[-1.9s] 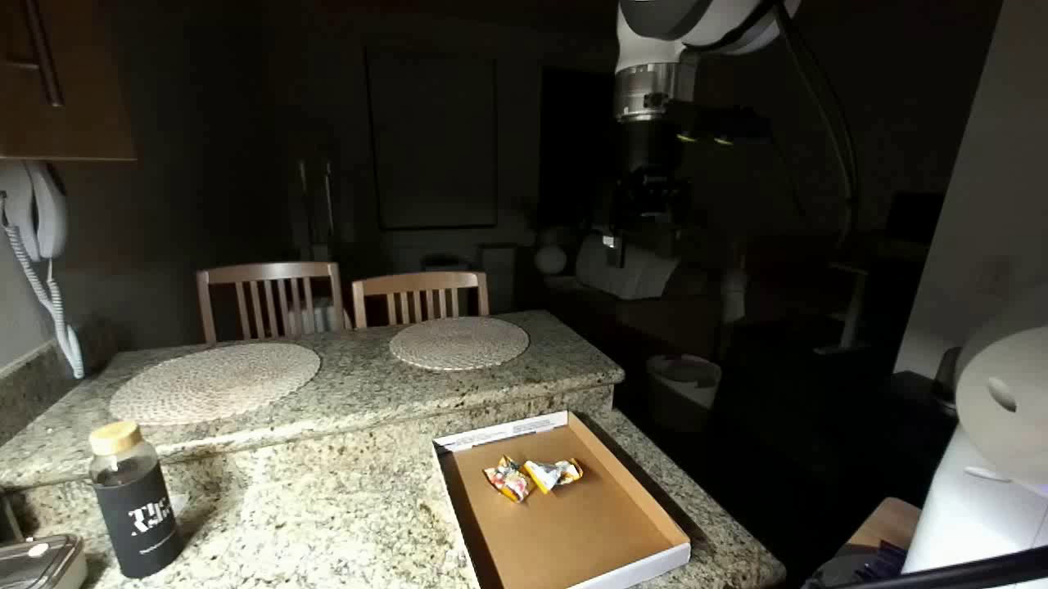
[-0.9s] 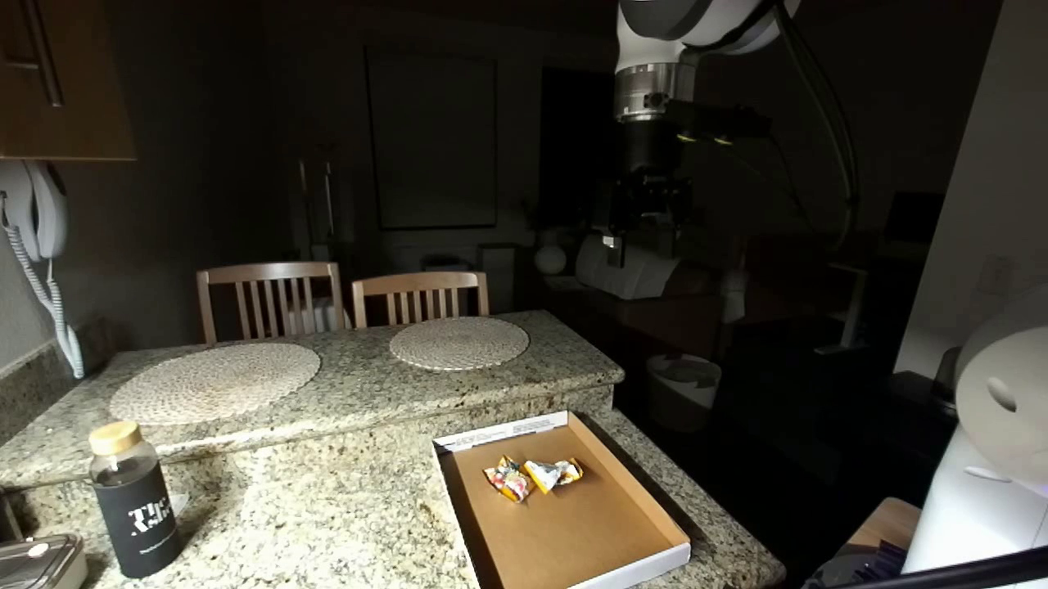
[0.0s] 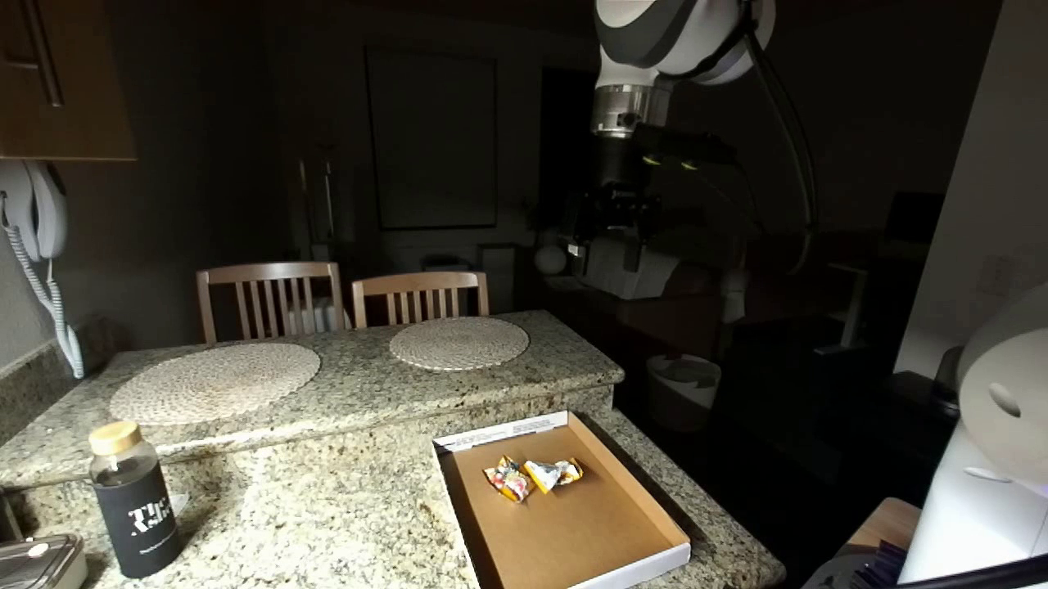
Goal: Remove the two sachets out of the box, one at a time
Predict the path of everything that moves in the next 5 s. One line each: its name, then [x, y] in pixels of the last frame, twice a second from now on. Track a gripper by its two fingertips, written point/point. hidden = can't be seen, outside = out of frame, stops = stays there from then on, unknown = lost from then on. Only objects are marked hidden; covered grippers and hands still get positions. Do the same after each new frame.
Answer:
gripper: [628, 272]/[580, 276] [586, 325]/[535, 328] [565, 365]/[513, 367] [561, 363]/[509, 364] [552, 393]/[502, 396] [547, 409]/[498, 413] [542, 412]/[493, 416] [531, 446]/[485, 452] [531, 475]/[488, 482] [518, 482]/[496, 485] [503, 484]/[500, 484]

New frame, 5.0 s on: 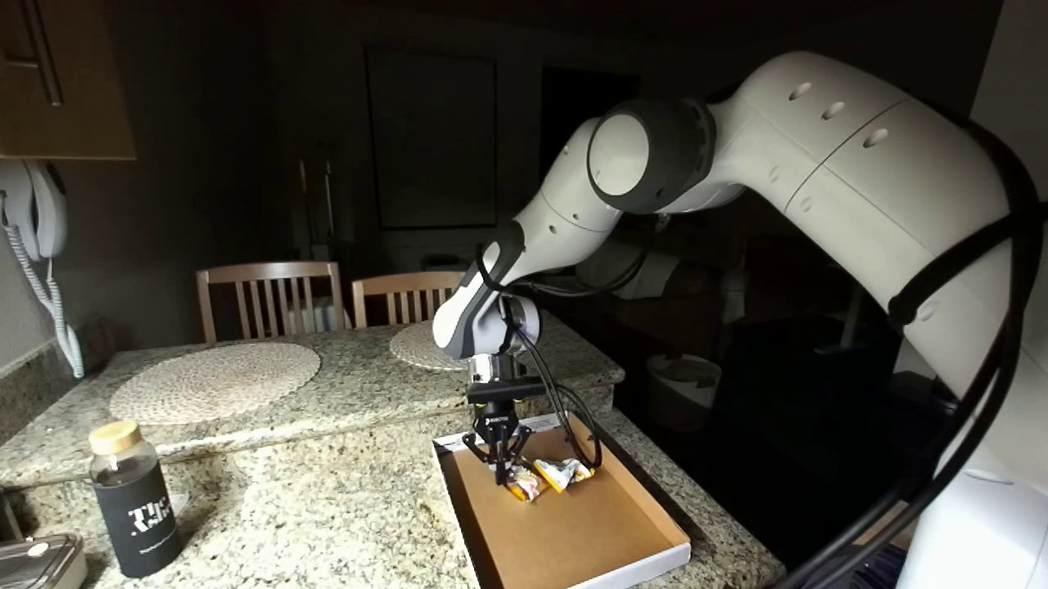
white and yellow sachet: [563, 473] [564, 473] [571, 473] [575, 472] [578, 471] stops
gripper: [503, 484]/[500, 484] [508, 479]/[483, 483] [520, 468]/[475, 475] [525, 475]/[483, 482] [518, 485]/[499, 489] [511, 480]/[496, 483] [513, 468]/[477, 474] [527, 470]/[485, 479] [530, 476]/[510, 482] [526, 480]/[525, 480] [523, 472]/[520, 473]

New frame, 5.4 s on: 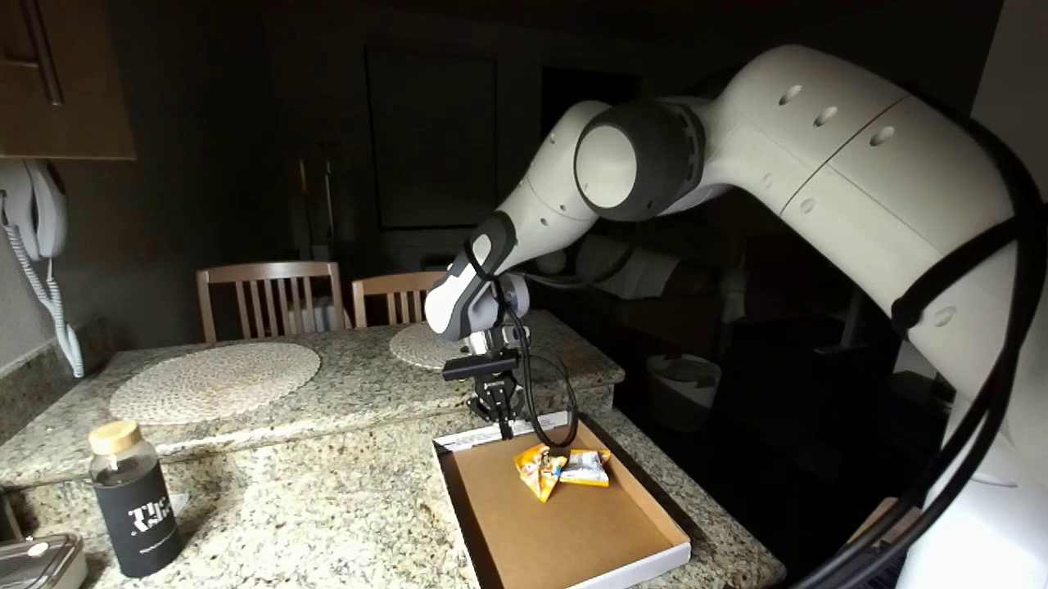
colourful orange snack sachet: [540, 470] [540, 470] [539, 470] [533, 464] [527, 457] [521, 450] [506, 374] [498, 331] [501, 348] stops
gripper: [511, 438]/[508, 438] [549, 449]/[532, 455] [545, 457]/[509, 458] [553, 465]/[516, 465] [542, 470]/[524, 470] [530, 457]/[527, 457] [511, 373]/[510, 373] [504, 326]/[502, 324] [515, 330]/[498, 317] [524, 360]/[493, 338] [577, 414]/[539, 394]

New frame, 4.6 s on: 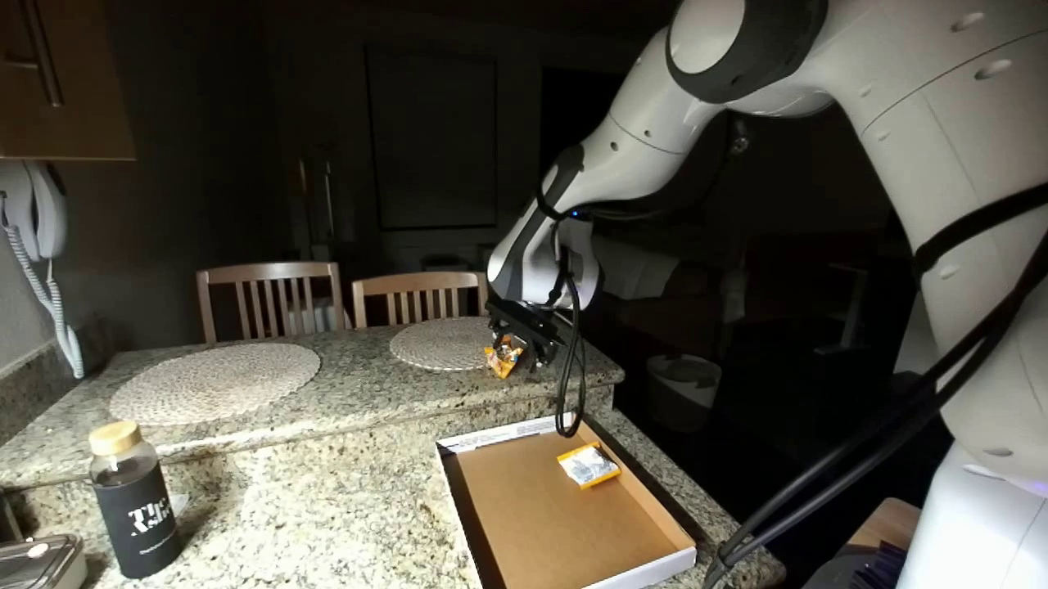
white and yellow sachet: [588, 466] [588, 466] [588, 466] [592, 468] [577, 464] [558, 445] [537, 417] [494, 369] [460, 340] [449, 358] [450, 384]
gripper: [529, 370]/[497, 348] [587, 423]/[548, 403] [594, 452]/[559, 432] [594, 476]/[564, 457] [581, 469]/[561, 457] [557, 460]/[550, 457] [540, 432]/[539, 432] [493, 362]/[492, 362] [447, 335]/[446, 334] [462, 341]/[452, 337] [478, 343]/[451, 332]

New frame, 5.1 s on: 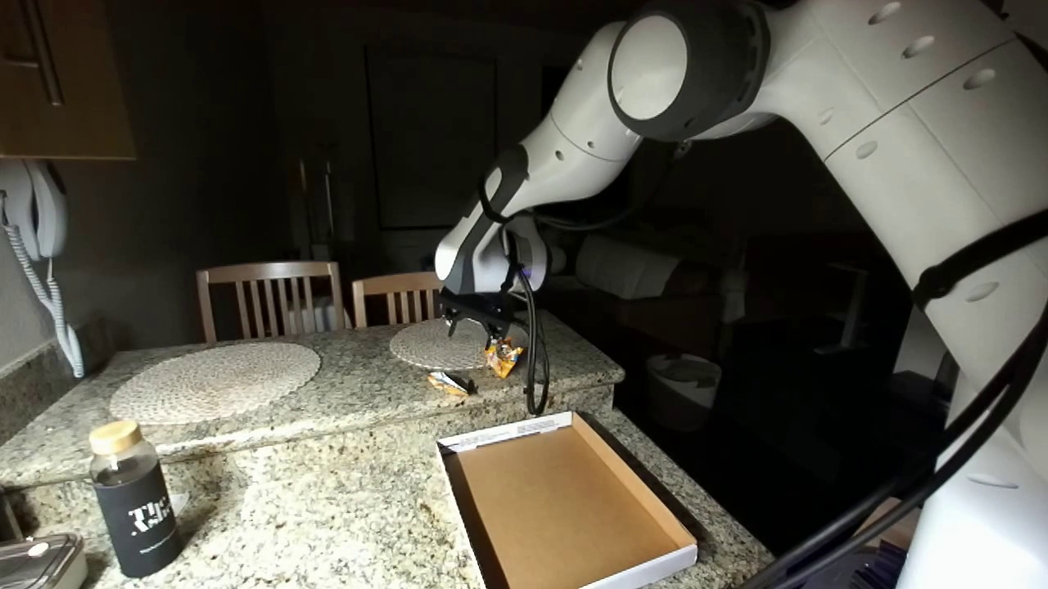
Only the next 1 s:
gripper: [485, 348]/[453, 335] [555, 357]/[510, 355] [615, 376]/[568, 394]

